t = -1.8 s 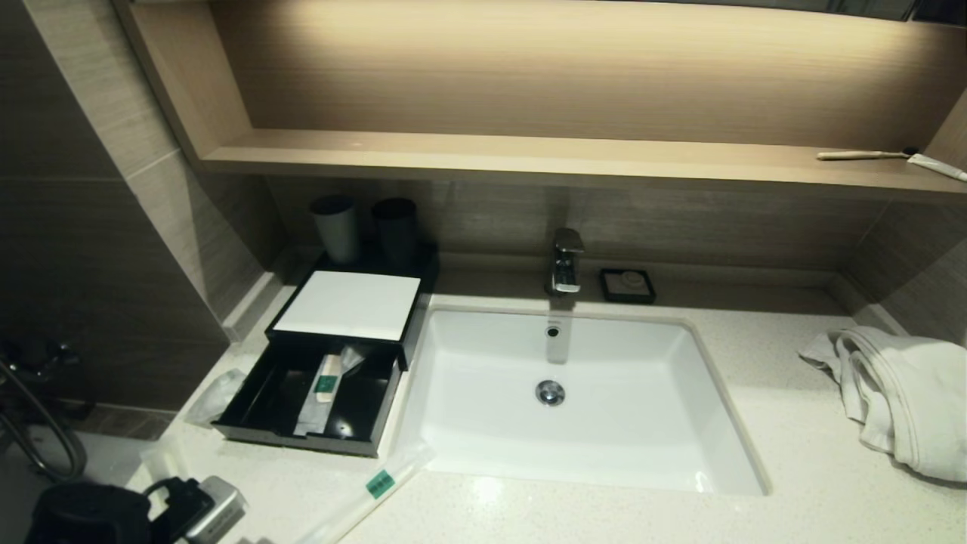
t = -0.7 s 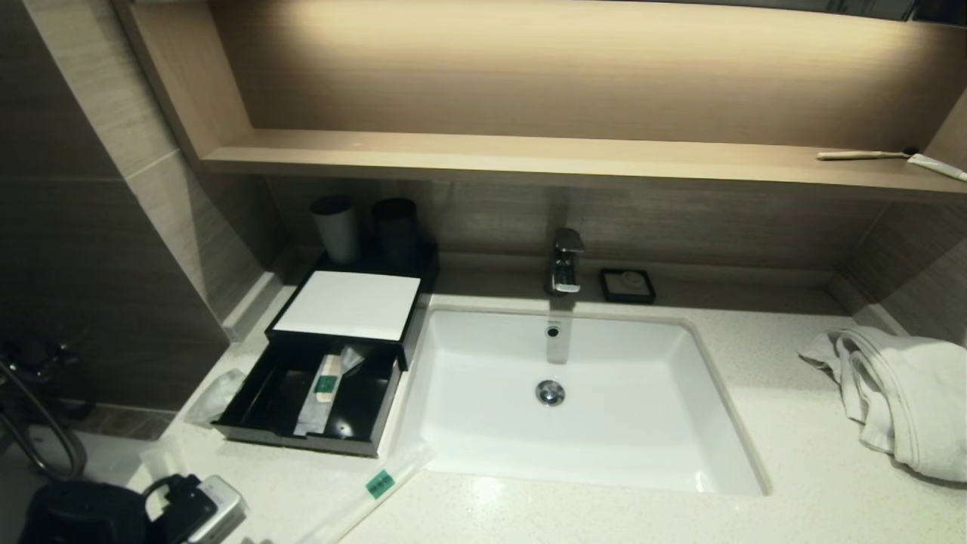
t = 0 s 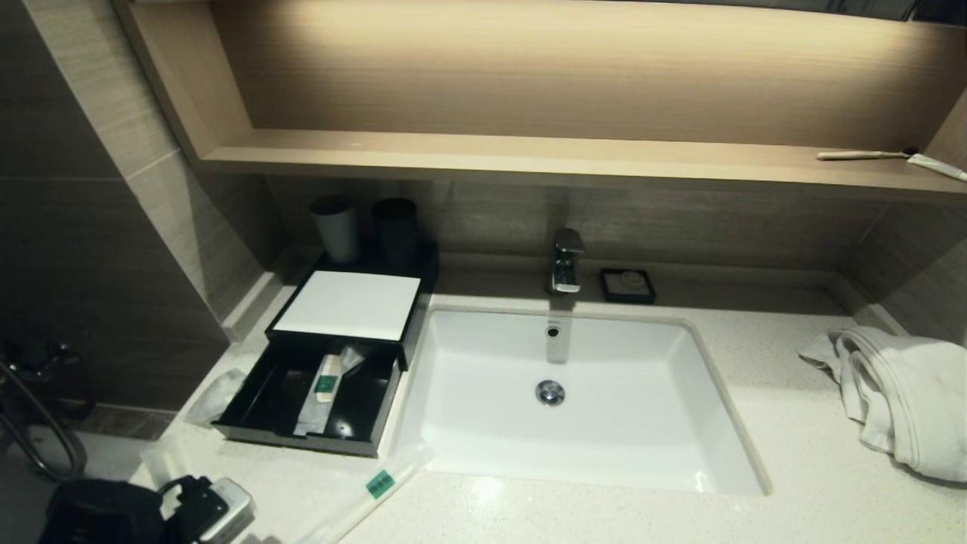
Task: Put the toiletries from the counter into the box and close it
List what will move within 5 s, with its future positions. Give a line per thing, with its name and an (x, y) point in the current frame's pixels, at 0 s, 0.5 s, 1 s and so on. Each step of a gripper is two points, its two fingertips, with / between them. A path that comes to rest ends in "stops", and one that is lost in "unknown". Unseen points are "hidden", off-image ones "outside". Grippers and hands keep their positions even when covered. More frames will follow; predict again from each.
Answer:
wrapped toothbrush with green label: (358, 503) (358, 503) (358, 503) (355, 502) (349, 501) (350, 494) (354, 471) (353, 433) (311, 376) (252, 397) (255, 397)
robot's left gripper: outside outside outside outside outside outside outside (294, 505)/(298, 508) (262, 440)/(267, 441) (188, 465)/(193, 466) (198, 456)/(203, 457)

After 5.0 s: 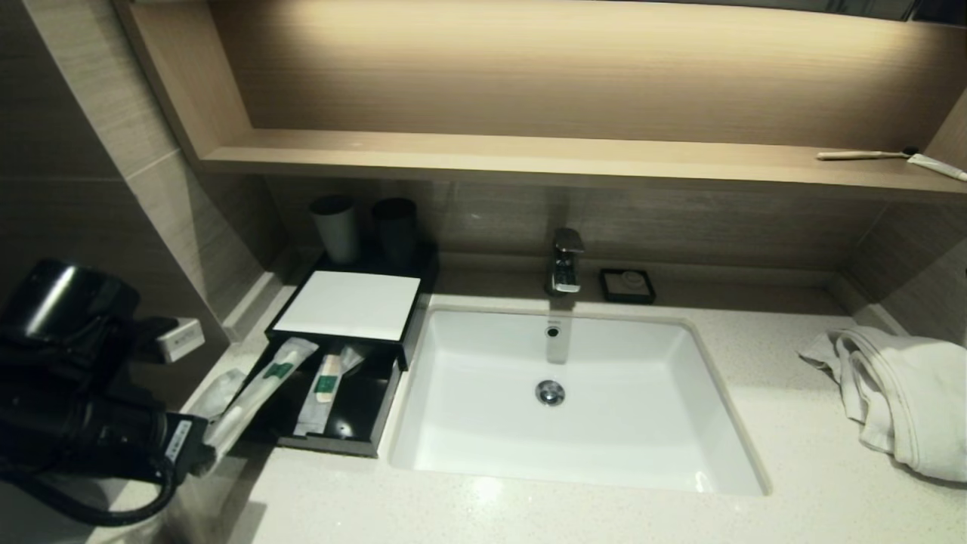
wrapped toothbrush with green label: (255, 397) (260, 393) (270, 387) (276, 380) (282, 373) (288, 369) (295, 369) (297, 374) stops
robot's left gripper: (198, 456)/(203, 457) (207, 443)/(211, 444) (226, 429)/(230, 430) (240, 421)/(244, 421) (250, 407)/(254, 407) (259, 397)/(263, 397) (269, 388)/(273, 389) (257, 380)/(295, 381) (237, 360)/(300, 358) (199, 380)/(231, 369) (186, 463)/(189, 462)

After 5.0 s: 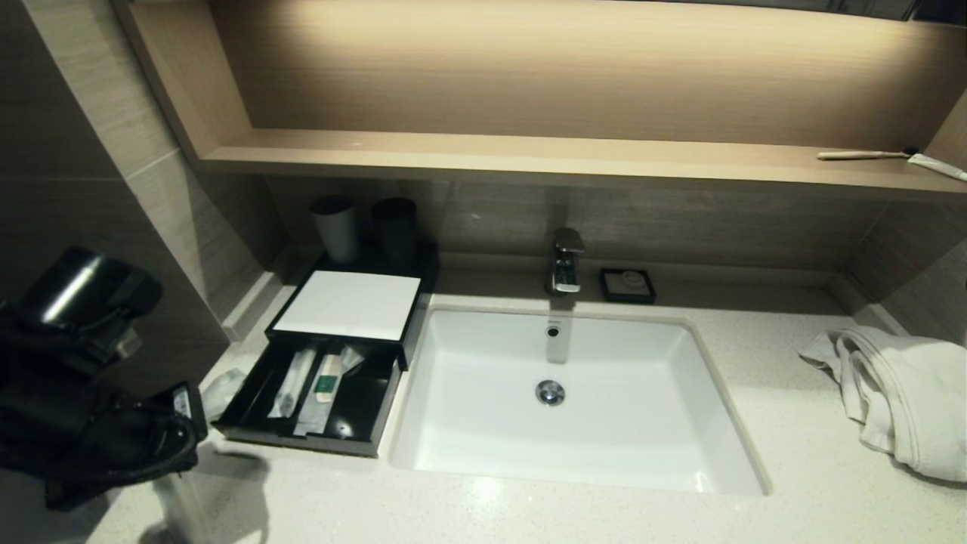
robot's left gripper: (186, 463)/(189, 462) (177, 540)/(180, 539) outside outside outside outside outside outside outside outside outside

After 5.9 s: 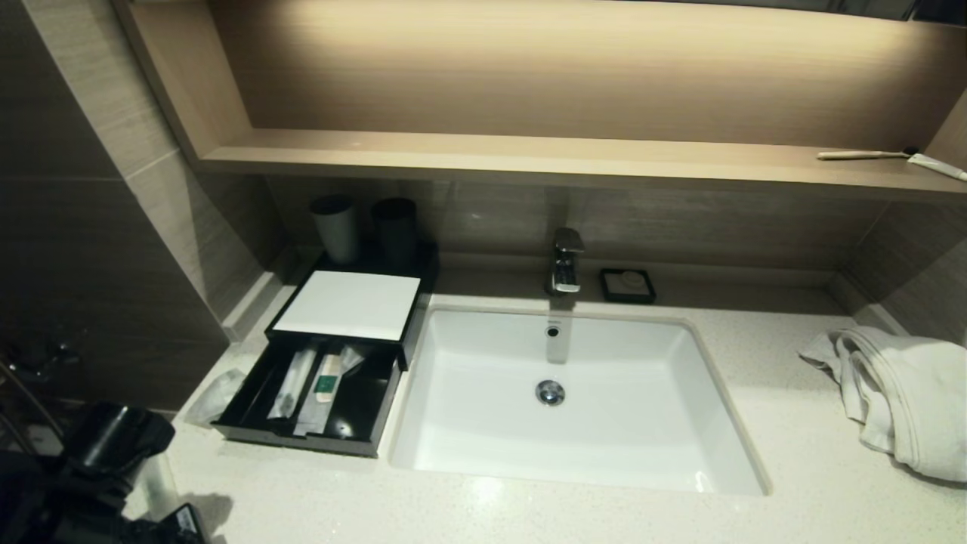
wrapped white comb: (162, 491) (156, 482) (151, 473) (157, 439) (163, 405) (204, 415) (222, 422) (240, 415) (261, 402) (274, 392) (287, 382)
robot's left gripper: outside outside outside (142, 533)/(145, 532) (127, 516)/(130, 515) (144, 518)/(147, 518) (148, 523)/(151, 523) (178, 496)/(181, 496) (208, 468)/(210, 468) (231, 445)/(234, 445) (251, 428)/(253, 428)

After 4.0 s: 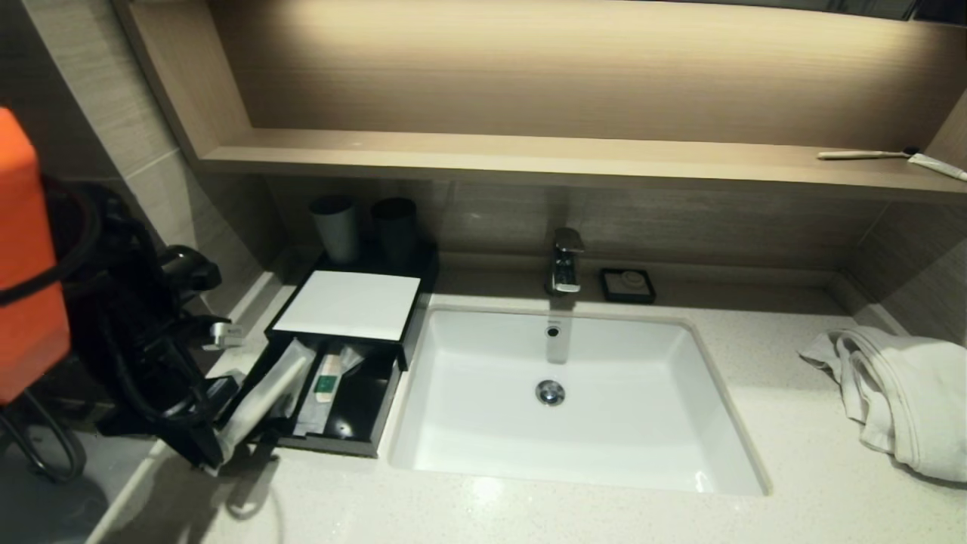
wrapped white comb: (261, 402) (274, 392) (287, 382) (295, 380) (302, 377) (308, 375) (308, 378) stops
robot's left gripper: (208, 468)/(210, 468) (231, 445)/(234, 445) (251, 428)/(253, 428) (269, 416)/(271, 415) (288, 403)/(290, 403) (287, 398)/(305, 396) (273, 389)/(324, 382) (267, 365)/(317, 357) (256, 399)/(258, 399) (239, 450)/(241, 450) (244, 463)/(246, 462)

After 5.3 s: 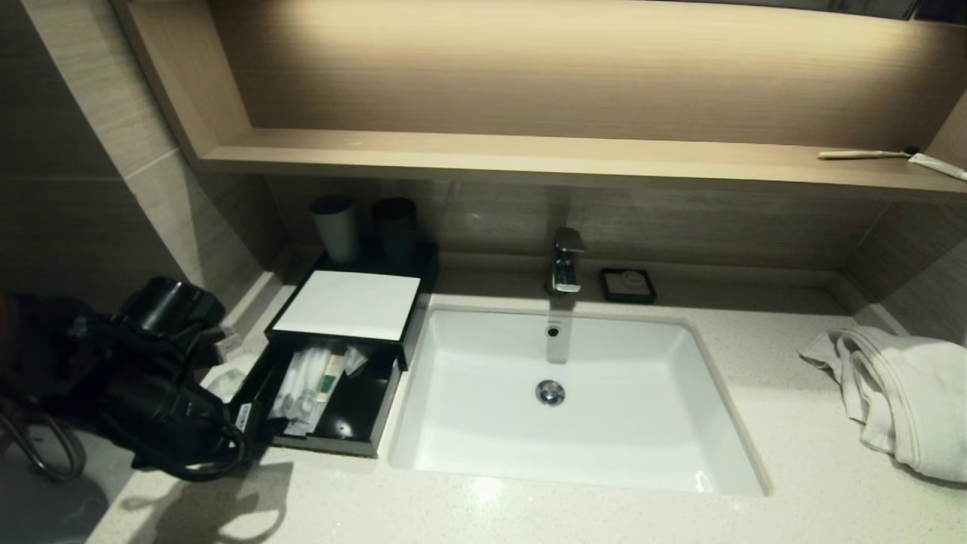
robot's left gripper: (244, 461)/(246, 461) (250, 461)/(251, 461) (255, 457)/(257, 457) (258, 445)/(260, 445) (245, 446)/(247, 446) (180, 452)/(182, 451) (173, 430)/(175, 429) (180, 419)/(186, 417) (163, 420)/(217, 404) (160, 419)/(231, 398) (160, 422)/(236, 400)

